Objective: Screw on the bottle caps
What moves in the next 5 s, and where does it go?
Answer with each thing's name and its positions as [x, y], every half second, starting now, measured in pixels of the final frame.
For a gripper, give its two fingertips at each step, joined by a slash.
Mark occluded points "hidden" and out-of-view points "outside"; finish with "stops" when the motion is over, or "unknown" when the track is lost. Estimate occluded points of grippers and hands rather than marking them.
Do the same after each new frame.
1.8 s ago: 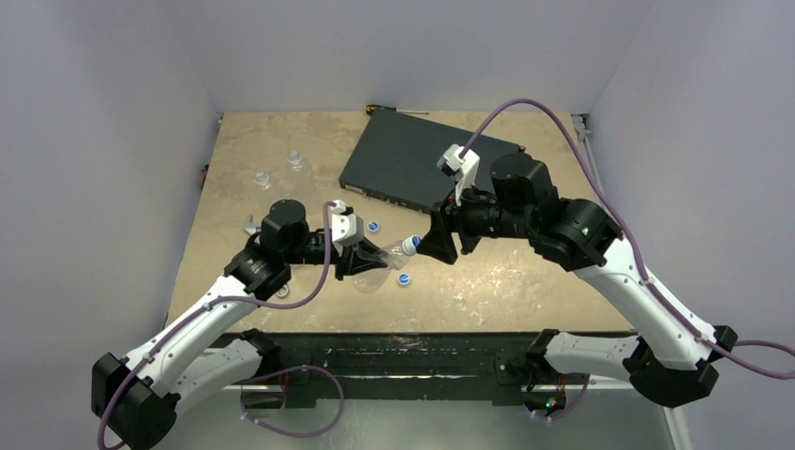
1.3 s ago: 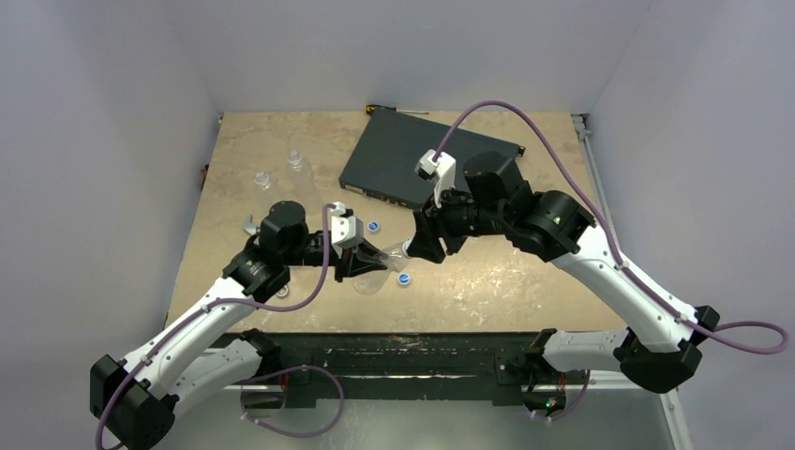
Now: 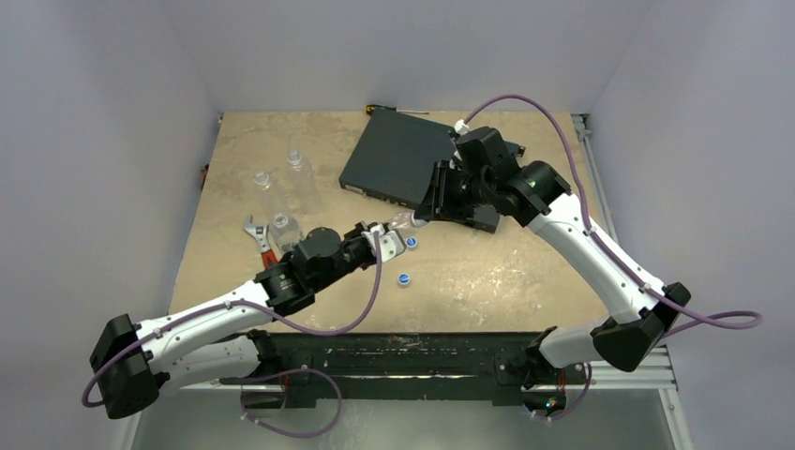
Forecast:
slim clear plastic bottle: [386, 230] [376, 225] [390, 236] [406, 241] [395, 275] [390, 288] [390, 286] [388, 273] [396, 252] [380, 236] [392, 225]
blue and white bottle cap: [419, 219] [416, 221] [433, 242] [443, 250] [427, 262] [420, 269] [420, 266] [419, 254] [429, 241] [417, 233] [428, 222]
robot's left gripper: [392, 227]/[393, 229] [387, 227]/[388, 228] [381, 233]/[382, 234] [410, 245]/[410, 247] [398, 272]/[398, 275] [395, 282]/[395, 284] [396, 280]/[396, 282] [394, 267]/[394, 270] [402, 248]/[403, 250] [388, 238]/[389, 240] [393, 230]/[394, 232]
robot's right gripper: [414, 218]/[424, 220] [413, 219]/[420, 225] [410, 222]/[416, 232] [422, 183]/[447, 201] [438, 240]/[460, 219] [416, 274]/[429, 252] [418, 270]/[425, 258] [417, 261]/[422, 256] [425, 243]/[432, 243] [413, 234]/[418, 239] [403, 216]/[418, 239]

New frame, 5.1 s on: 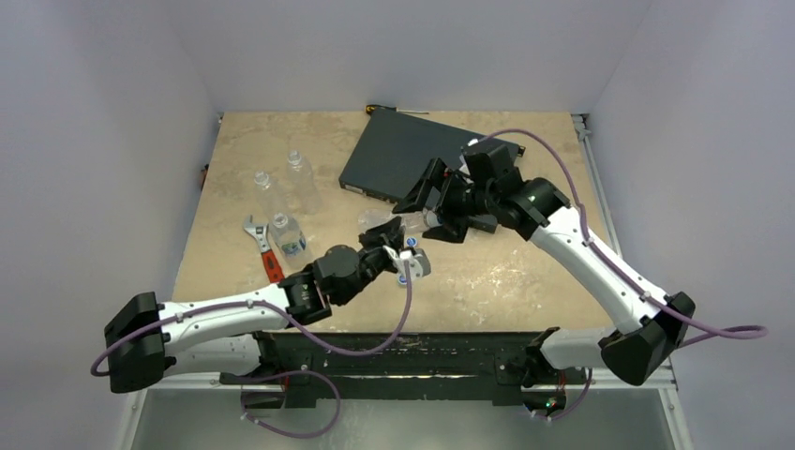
slim clear plastic bottle: [396, 223] [402, 252] [396, 276] [396, 276] [397, 269] [400, 252] [404, 233] [407, 225] [410, 229] [486, 206] [526, 197]
blue and white bottle cap: [432, 219] [431, 240] [424, 257] [424, 255] [424, 249] [425, 237] [426, 218] [427, 210] [426, 212] hidden hidden
robot's left gripper: [404, 224]/[405, 226] [406, 253]/[406, 255] [406, 268]/[406, 270] [405, 267]/[405, 269] [405, 265]/[405, 268] [403, 247]/[404, 250] [409, 228]/[410, 230] [415, 220]/[416, 223] [419, 219]/[421, 222] [408, 198]/[431, 230] [389, 198]/[415, 228]
robot's right gripper: [397, 209]/[423, 233] [433, 217]/[459, 209] [421, 255]/[437, 240] [421, 255]/[435, 242] [423, 252]/[430, 246] [418, 235]/[427, 234] [393, 219]/[429, 217] [404, 220]/[437, 221] [421, 209]/[431, 210] [491, 183]/[504, 188] [537, 169]/[549, 177]

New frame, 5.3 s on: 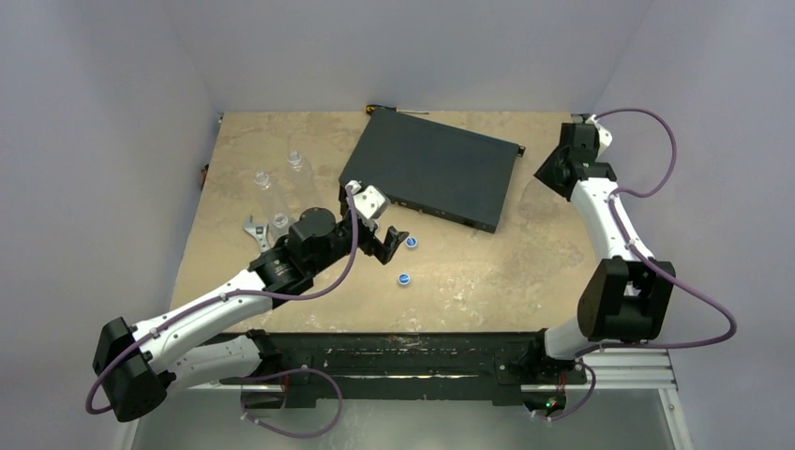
slim clear plastic bottle: [537, 196] [535, 196] [535, 196] [535, 196] [535, 196] [535, 195] [539, 197] [547, 252] [568, 264] [574, 268] [575, 269]
blue and white bottle cap: hidden hidden hidden hidden hidden [547, 178] [550, 186] [548, 289] hidden hidden hidden
robot's left gripper: [379, 203]/[408, 232] [377, 202]/[405, 230] [376, 203]/[405, 231] [376, 202]/[404, 230] [376, 203]/[405, 230] [376, 202]/[404, 230] [376, 202]/[404, 230] [375, 202]/[404, 229] [321, 169]/[362, 179] [275, 157]/[312, 154] [291, 157]/[315, 155]
robot's right gripper: [542, 175]/[553, 183] [539, 172]/[551, 181] [535, 172]/[554, 185] [532, 176]/[552, 190] [533, 175]/[553, 189] [535, 164]/[556, 179] [536, 162]/[556, 177] [531, 157]/[560, 174] [449, 187]/[481, 193] [415, 206]/[446, 207] [416, 209]/[447, 209]

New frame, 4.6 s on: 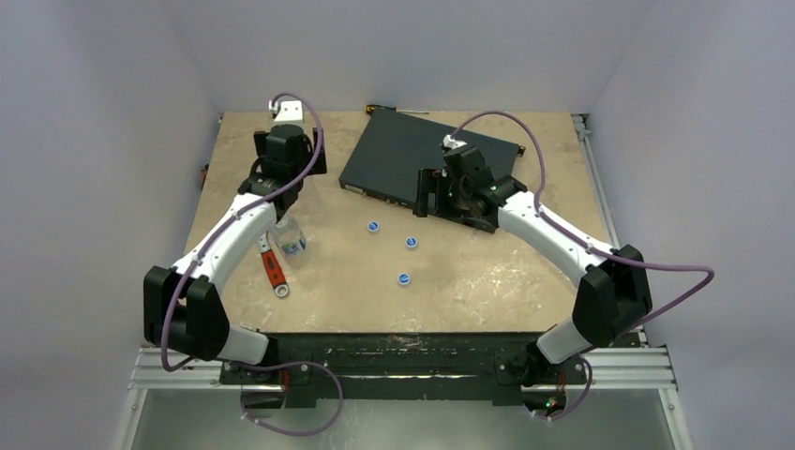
wide clear plastic bottle: [302, 181] [306, 184] [324, 187] [358, 195] [373, 200] [378, 206] [386, 210] [391, 193] [388, 193] [382, 188] [354, 182]
robot's left gripper: [280, 157]/[315, 154] [296, 156]/[312, 153] [313, 141]/[323, 141] [360, 158]/[368, 160] [374, 165]/[382, 166] [379, 172]/[386, 174] [375, 170]/[396, 175] [380, 181]/[397, 191] [392, 183]/[401, 191] [387, 180]/[397, 188] [350, 173]/[366, 187]
robot's right gripper: [415, 210]/[446, 210] [417, 211]/[447, 211] [405, 209]/[436, 202] [369, 221]/[394, 203] [363, 221]/[389, 205] [369, 227]/[395, 211] [382, 223]/[392, 216] [386, 214]/[393, 208] [382, 214]/[389, 208] [386, 223]/[407, 213] [405, 256]/[429, 248]

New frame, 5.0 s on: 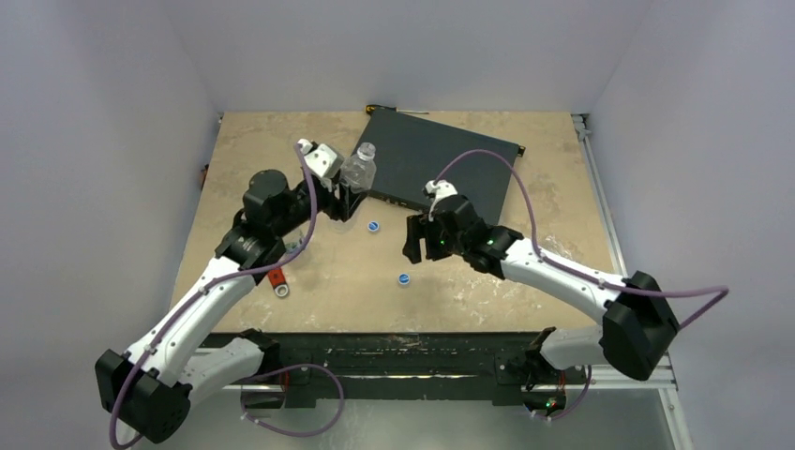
wide clear plastic bottle: [354, 181] [349, 189] [349, 192] [356, 209] [367, 247] [369, 255] [371, 262] [371, 265] [371, 265] [371, 266] [376, 253]
blue and white bottle cap: [404, 280] hidden hidden hidden [417, 226] [411, 232] [406, 236] [403, 239] [403, 241] [403, 243] [401, 236]
robot's left gripper: [354, 175]/[369, 188] [345, 180]/[361, 195] [347, 184]/[362, 199] [358, 198]/[370, 216] [375, 235]/[379, 255] [380, 246]/[381, 267] [385, 252]/[385, 272] [385, 256]/[385, 275] [384, 255]/[385, 274] [386, 255]/[386, 275] [382, 243]/[387, 263]
robot's right gripper: [405, 251]/[430, 244] [395, 280]/[413, 272] [398, 282]/[410, 277] [405, 265]/[414, 262] [417, 231]/[422, 225] [406, 238]/[410, 232] [405, 238]/[409, 232] [403, 246]/[407, 240] [405, 245]/[409, 238] [403, 248]/[408, 241] [400, 241]/[406, 237]

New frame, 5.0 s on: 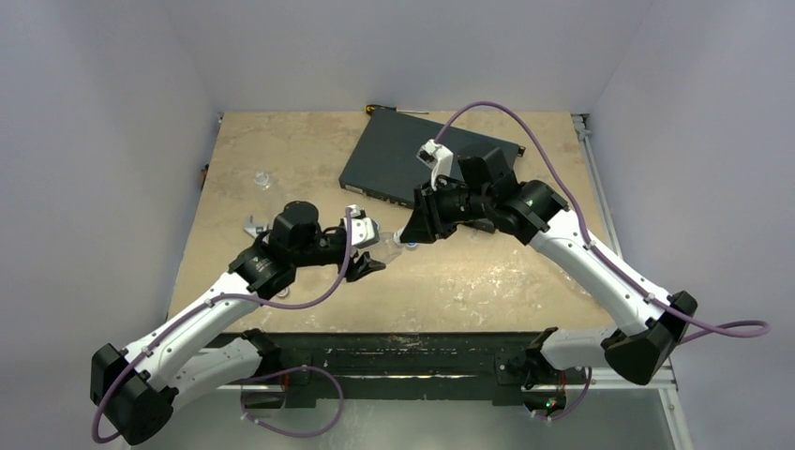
wide clear plastic bottle: [376, 252] [374, 239] [374, 235] [388, 243] [384, 258] [381, 274] [379, 282] [379, 283] [377, 275] [376, 242] [373, 230]
blue and white bottle cap: [401, 236] [402, 226] [402, 221] [418, 226] [414, 237] [409, 249] [407, 255] [407, 259] [406, 252] [403, 223] [400, 215]
robot's left gripper: [382, 243]/[387, 263] [378, 230]/[387, 249] [380, 224]/[390, 242] [390, 227]/[397, 248] [396, 263]/[396, 283] [394, 270]/[392, 291] [394, 272]/[392, 292] [393, 273]/[391, 293] [389, 265]/[390, 285] [382, 222]/[391, 241] [371, 209]/[381, 227]
robot's right gripper: [400, 241]/[406, 237] [397, 228]/[405, 230] [384, 224]/[402, 231] [390, 226]/[421, 230] [411, 261]/[430, 238] [409, 267]/[421, 246] [403, 262]/[411, 246] [402, 264]/[407, 253] [401, 258]/[407, 250] [397, 219]/[407, 217] [392, 216]/[401, 219]

